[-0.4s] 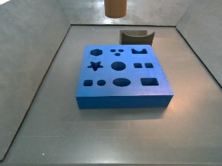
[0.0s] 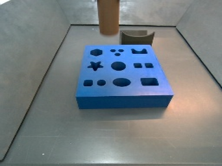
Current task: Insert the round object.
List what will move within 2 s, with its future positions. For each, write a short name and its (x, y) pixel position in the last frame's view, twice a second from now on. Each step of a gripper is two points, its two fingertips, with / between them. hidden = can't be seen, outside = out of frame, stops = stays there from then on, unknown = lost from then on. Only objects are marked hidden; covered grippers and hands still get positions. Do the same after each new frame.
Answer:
brown cylinder: (109, 10) (114, 34) (116, 44) (123, 50) (119, 54)
robot gripper: (96, 2)/(121, 2) (102, 33)/(126, 32) (105, 42)/(127, 43) (114, 49)/(133, 50) (110, 52)/(128, 53)

